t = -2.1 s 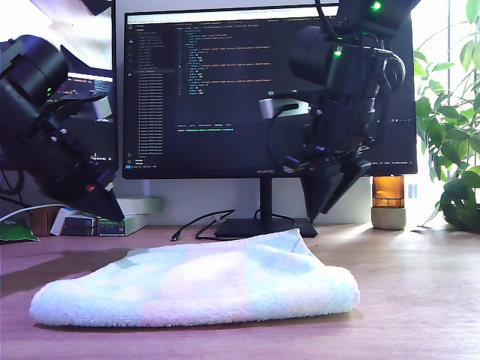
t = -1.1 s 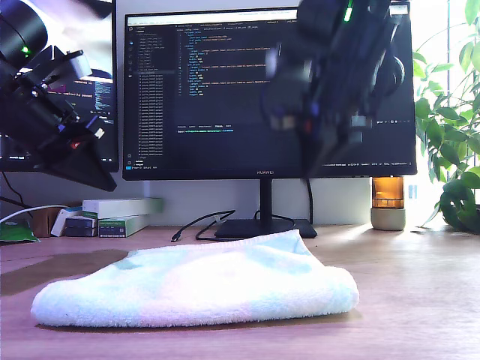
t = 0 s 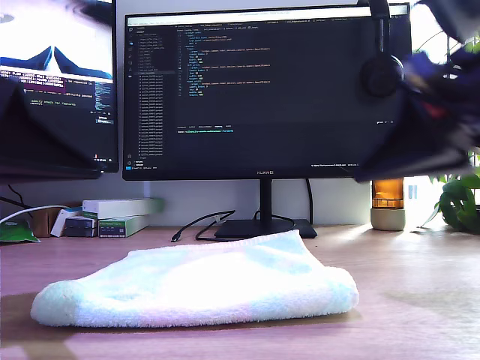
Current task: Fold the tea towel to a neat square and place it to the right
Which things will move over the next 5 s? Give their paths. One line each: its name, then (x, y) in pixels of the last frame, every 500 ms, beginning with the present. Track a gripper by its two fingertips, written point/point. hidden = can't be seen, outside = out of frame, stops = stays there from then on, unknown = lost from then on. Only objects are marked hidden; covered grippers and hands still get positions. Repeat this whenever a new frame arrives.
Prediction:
pastel checked tea towel: (208, 284) (208, 284) (208, 284) (208, 284) (208, 284) (196, 281) (194, 269) (195, 262) (211, 268) (231, 276) (251, 285)
left gripper: (97, 177)/(101, 173) (124, 180)/(129, 175) (122, 187)/(127, 180) (121, 190)/(126, 182) (112, 208)/(117, 200) (115, 232)/(120, 224) (129, 254)/(134, 247) (116, 316)/(103, 285) (117, 312)/(107, 282) (124, 290)/(122, 269) (130, 267)/(138, 255)
right gripper: (353, 175)/(359, 182) (343, 181)/(349, 190) (329, 237)/(346, 276) (314, 270)/(333, 314) (319, 286)/(325, 314) (302, 256)/(303, 276) (293, 214)/(291, 230) (287, 194)/(284, 209) (319, 218)/(318, 232) (360, 252)/(363, 265) (401, 285)/(407, 297)

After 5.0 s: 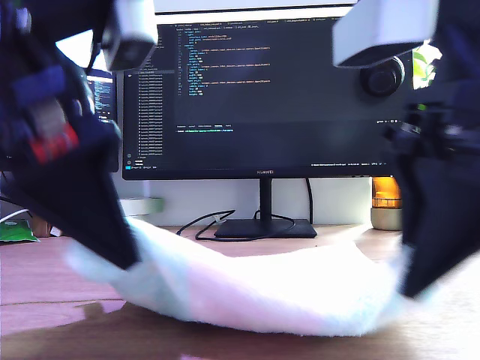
pastel checked tea towel: (251, 285) (246, 292) (241, 299) (240, 300) (244, 293) (247, 294) (252, 297) (257, 301) (257, 303) (259, 303) (266, 303)
left gripper: (130, 267)/(138, 255) (107, 275)/(115, 263) (85, 283)/(93, 271) (87, 275)/(94, 265) (121, 251)/(127, 243) (135, 256)/(140, 249) (147, 271)/(151, 265) (154, 282)/(158, 277) (150, 253)/(155, 248) (145, 224)/(150, 220) (147, 254)/(152, 250)
right gripper: (401, 285)/(407, 297) (407, 284)/(413, 296) (413, 284)/(419, 295) (402, 277)/(407, 287) (369, 265)/(374, 273) (360, 264)/(365, 272) (357, 272)/(361, 278) (356, 280)/(362, 286) (346, 259)/(354, 265) (336, 231)/(342, 236) (344, 260)/(352, 264)

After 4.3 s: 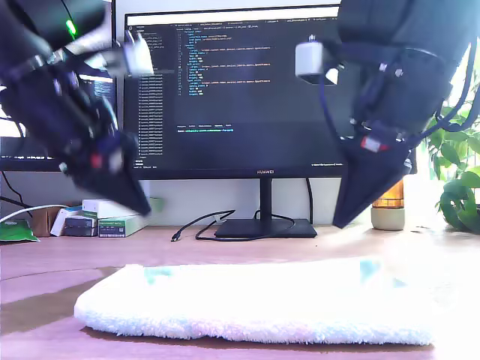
pastel checked tea towel: (257, 303) (264, 303) (271, 304) (281, 305) (291, 309) (284, 309) (277, 309) (241, 312) (228, 313) stops
left gripper: (145, 215)/(149, 211) (146, 245)/(151, 241) (148, 275)/(153, 271) (158, 292)/(164, 288) (183, 280)/(189, 275) (200, 275)/(205, 270) (216, 270)/(221, 266) (229, 266)/(233, 262) (234, 266)/(238, 262) (215, 243)/(219, 240) (209, 214)/(213, 210)
right gripper: (333, 223)/(340, 228) (342, 251)/(349, 256) (350, 279)/(358, 284) (355, 307)/(364, 310) (345, 324)/(353, 327) (318, 322)/(326, 325) (292, 320)/(299, 324) (227, 318)/(234, 322) (207, 318)/(215, 322) (206, 319)/(214, 322) (208, 266)/(216, 271)

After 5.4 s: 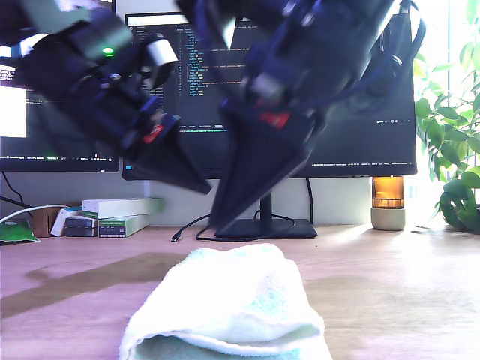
pastel checked tea towel: (229, 309) (229, 309) (229, 309) (229, 309) (229, 309) (229, 309) (229, 310) (225, 312) (218, 315) (212, 316) (210, 316)
left gripper: (206, 193)/(211, 188) (202, 201)/(206, 195) (198, 209)/(202, 201) (200, 213)/(203, 207) (199, 257)/(203, 251) (198, 285)/(202, 279) (198, 285)/(202, 279) (198, 287)/(202, 281) (199, 291)/(202, 284) (200, 291)/(204, 285) (209, 283)/(212, 277)
right gripper: (210, 224)/(217, 232) (285, 193)/(292, 201) (358, 170)/(365, 180) (425, 176)/(438, 201) (414, 233)/(449, 277) (357, 280)/(409, 333) (304, 298)/(361, 352) (272, 312)/(321, 358) (254, 325)/(286, 358) (241, 332)/(259, 358) (247, 318)/(259, 358)

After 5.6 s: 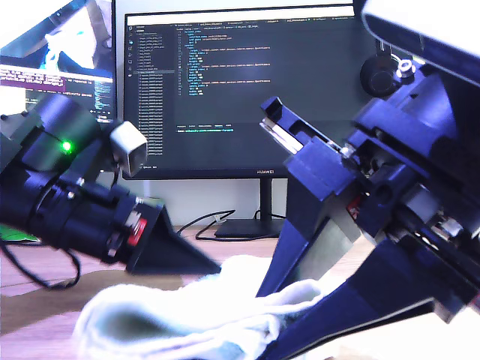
pastel checked tea towel: (209, 315) (210, 316) (232, 296) (260, 271) (281, 266) (297, 281) (309, 292) (305, 297) (283, 291) (281, 290) (274, 288)
left gripper: (217, 273)/(221, 268) (235, 281)/(238, 277) (239, 286)/(243, 282) (242, 291)/(246, 287) (248, 295)/(252, 290) (257, 297)/(261, 292) (264, 299)/(268, 294) (264, 299)/(268, 294) (229, 291)/(233, 286) (195, 251)/(200, 245) (233, 230)/(239, 223)
right gripper: (253, 303)/(259, 358) (255, 304)/(259, 358) (265, 265)/(267, 308) (277, 216)/(276, 243) (295, 206)/(293, 222) (319, 234)/(318, 247) (337, 256)/(338, 267) (334, 273)/(338, 286) (315, 269)/(321, 283) (312, 269)/(320, 281) (306, 268)/(318, 278)

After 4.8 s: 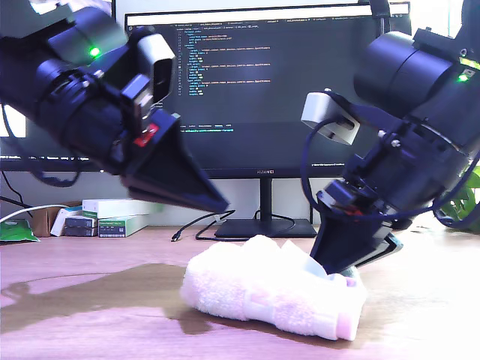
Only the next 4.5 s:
pastel checked tea towel: (274, 287) (275, 290) (276, 290) (278, 290) (280, 289) (280, 289) (281, 289) (286, 288) (291, 288) (294, 288)
left gripper: (222, 212)/(228, 205) (259, 271)/(263, 265) (258, 282)/(262, 277) (257, 292)/(261, 286) (257, 292)/(261, 286) (257, 292)/(261, 286) (258, 291)/(262, 286) (255, 289)/(260, 285) (253, 288)/(257, 283) (251, 286)/(256, 282)
right gripper: (306, 268)/(318, 278) (305, 269)/(319, 278) (304, 272)/(336, 280) (301, 272)/(348, 276) (293, 247)/(332, 249) (277, 209)/(294, 218) (280, 260)/(286, 263) (295, 257)/(301, 259) (310, 253)/(315, 255) (319, 251)/(324, 252)

